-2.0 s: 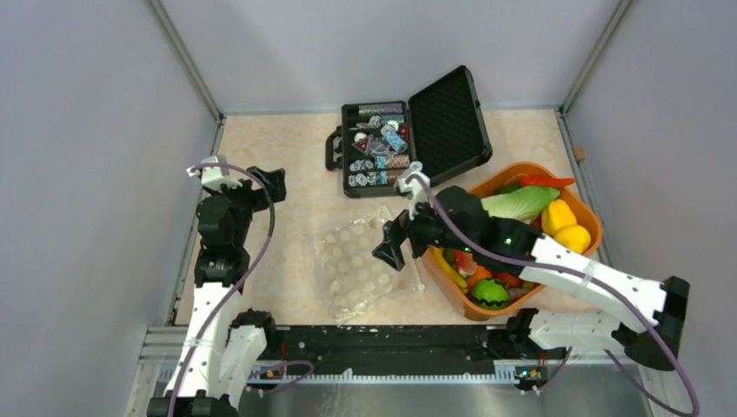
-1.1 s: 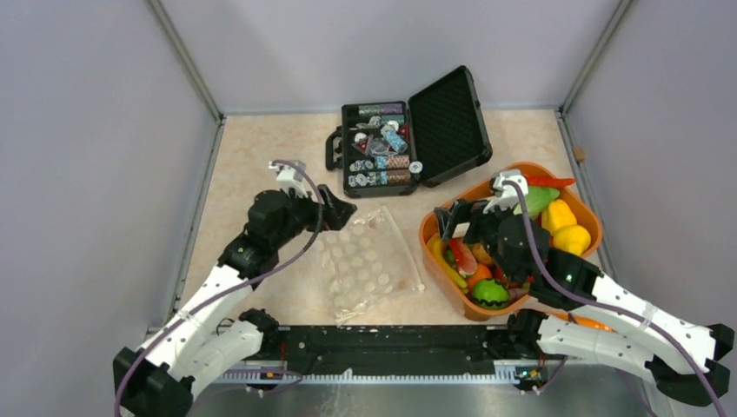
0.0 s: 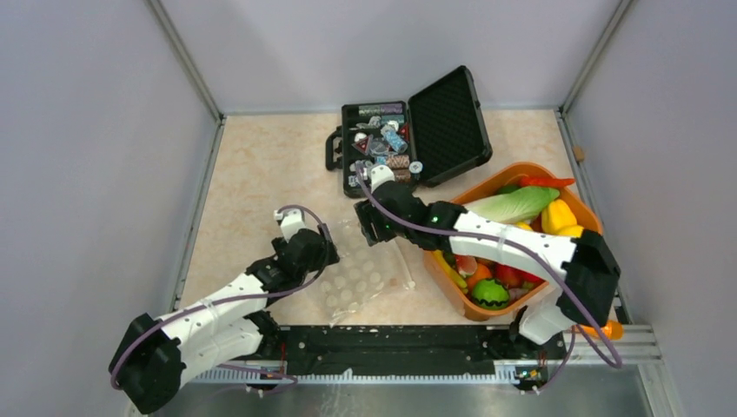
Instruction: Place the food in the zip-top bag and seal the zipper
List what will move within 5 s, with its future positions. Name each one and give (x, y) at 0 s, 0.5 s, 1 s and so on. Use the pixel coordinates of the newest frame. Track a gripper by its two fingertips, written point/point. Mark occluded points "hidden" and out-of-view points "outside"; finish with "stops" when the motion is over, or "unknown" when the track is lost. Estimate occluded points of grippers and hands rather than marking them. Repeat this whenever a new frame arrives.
clear zip-top bag: (359, 265) (352, 266) (351, 266) (349, 268) (346, 271) (343, 274) (342, 260) (343, 255) (344, 252) stops
robot's left gripper: (303, 257)/(333, 248) (291, 256)/(320, 242) (294, 255)/(322, 241) (295, 254)/(324, 241) (296, 253)/(324, 241) (299, 252)/(328, 242) (319, 241)/(347, 241) (344, 239)/(371, 247) (358, 238)/(387, 243) stops
robot's right gripper: (364, 231)/(382, 221) (369, 231)/(385, 224) (371, 231)/(379, 227) (369, 232)/(377, 228) (367, 234)/(369, 234) (364, 236)/(365, 236) (360, 214)/(361, 214) (367, 210)/(368, 210) stops

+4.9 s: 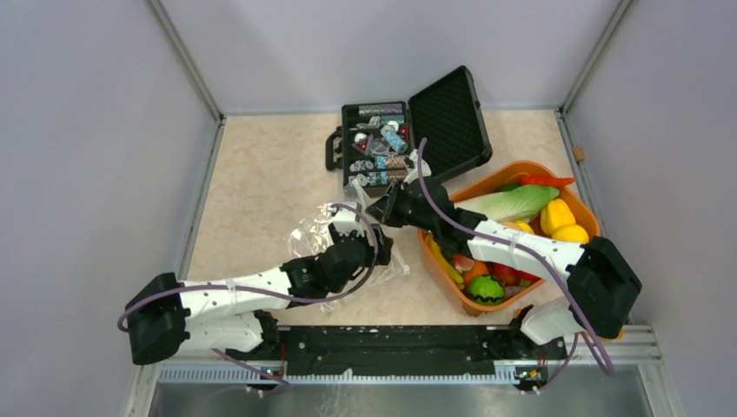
clear zip-top bag: (346, 248) (347, 245) (341, 244) (335, 243) (330, 242) (330, 243) (328, 238) (330, 228) (334, 225) (334, 226) (336, 233)
robot's left gripper: (364, 238)/(391, 239) (364, 236)/(393, 237) (369, 235)/(380, 235) (364, 235)/(364, 235) (351, 229)/(351, 229) (350, 229)/(350, 229) (343, 232)/(355, 233) (347, 231)/(362, 233) (343, 230)/(354, 231) (344, 230)/(346, 230) (339, 229)/(346, 230)
robot's right gripper: (366, 209)/(367, 209) (367, 210)/(368, 211) (367, 211)/(368, 211) (368, 212)/(371, 212) (370, 216)/(380, 216) (362, 233)/(369, 233) (362, 232)/(362, 232) (362, 229)/(362, 229) (365, 224)/(365, 224) (366, 226)/(367, 226) (366, 230)/(367, 230)

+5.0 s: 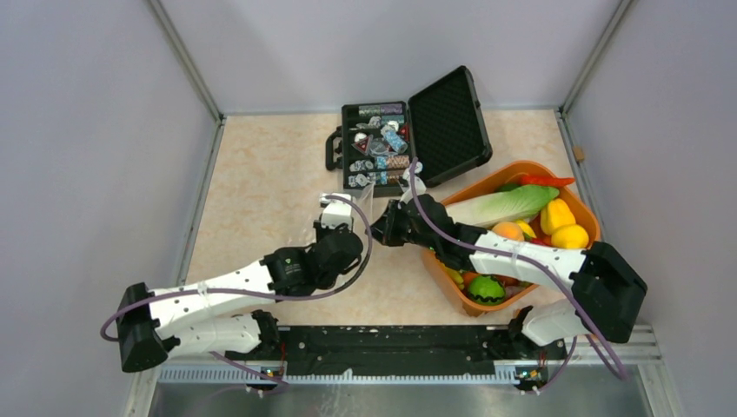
clear zip-top bag: (336, 234) (337, 235) (330, 235) (323, 236) (320, 237) (323, 238) (327, 240) stops
robot's left gripper: (339, 230)/(347, 231) (347, 233)/(347, 233) (327, 231)/(327, 231) (327, 230)/(327, 230) (326, 228)/(326, 228) (331, 232)/(331, 232) (336, 232)/(336, 232) stops
robot's right gripper: (366, 230)/(367, 230) (368, 232)/(368, 232) (380, 236)/(381, 235) (366, 230)/(381, 225) (387, 216)/(404, 209) (463, 207)/(492, 207) (490, 225)/(521, 229) (451, 242)/(477, 240) (449, 255)/(473, 252) (455, 265)/(477, 261) (470, 265)/(473, 264)

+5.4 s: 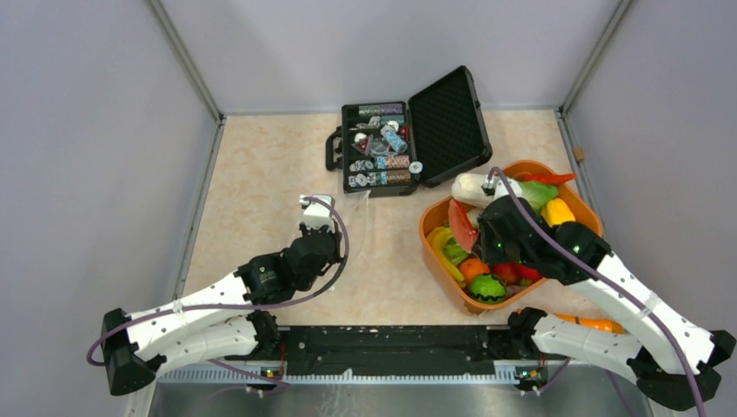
watermelon slice: (463, 226) (424, 229) (382, 239) (366, 235) (361, 236) (355, 229) hidden hidden hidden (316, 251) (316, 251)
napa cabbage: (504, 192) (496, 205) (493, 210) stops
robot's left gripper: (340, 233)/(340, 233) (340, 234)/(340, 234) (340, 234)/(340, 234) (340, 233)/(340, 233) (351, 238)/(351, 238) (355, 236)/(355, 236) (341, 219)/(341, 219) (335, 217)/(335, 217) stops
robot's right gripper: (478, 247)/(482, 246) (455, 250)/(459, 248) (397, 259)/(400, 258) (380, 256)/(383, 257) (371, 251)/(374, 252) (360, 245)/(363, 246) (347, 237)/(363, 235) (408, 206)/(430, 204) (473, 202)/(502, 211) (492, 197)/(518, 212) (496, 184)/(521, 200)

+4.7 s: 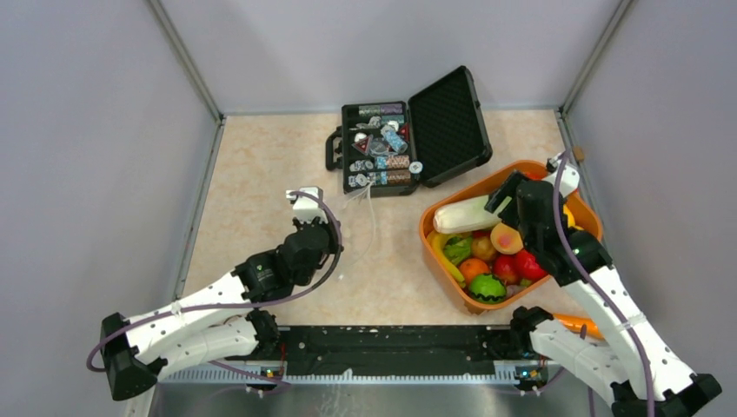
red-orange carrot: (549, 184) hidden (549, 184) (549, 184) (549, 184) (549, 184) (542, 178) (502, 183) (437, 222) (392, 247) (369, 233)
robot's left gripper: (337, 222)/(337, 222) (328, 217)/(328, 217) (325, 232)/(325, 232) (328, 238)/(328, 238) (332, 240)/(332, 240) (334, 241)/(334, 241) (335, 239)/(335, 239) (334, 240)/(334, 240) (336, 240)/(336, 240) (345, 236)/(345, 236) (348, 232)/(348, 232)
robot's right gripper: (493, 193)/(520, 208) (494, 190)/(518, 207) (528, 185)/(550, 204) (562, 185)/(580, 208) (566, 174)/(578, 190) (570, 181)/(573, 184) (584, 165)/(585, 167) (531, 165)/(532, 166) (456, 201)/(457, 201) (406, 223)/(407, 222) (380, 214)/(382, 214)

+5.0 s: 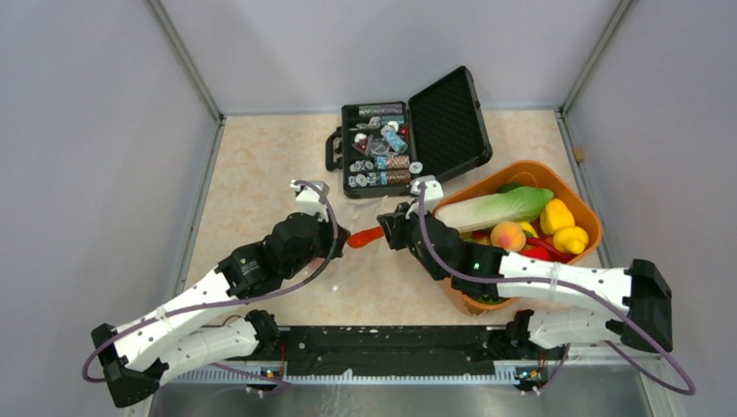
red-orange carrot: (371, 234) (355, 227) (341, 234) (334, 238) stops
peach: (508, 237) (508, 237) (508, 237) (508, 237) (508, 237) (508, 237) (508, 237) (505, 232) (493, 226) (462, 221) (434, 226)
robot's left gripper: (348, 232)/(348, 232) (347, 230)/(347, 230) (341, 223)/(341, 223) (338, 221)/(338, 221) stops
robot's right gripper: (382, 215)/(383, 214) (367, 208)/(369, 207) (348, 207)/(369, 201) (376, 199)/(401, 192) (461, 190)/(492, 196) (485, 218)/(523, 227) (497, 231)/(534, 242) (498, 230)/(525, 239) (486, 224)/(511, 232) (455, 221)/(473, 222) (428, 228)/(439, 224)

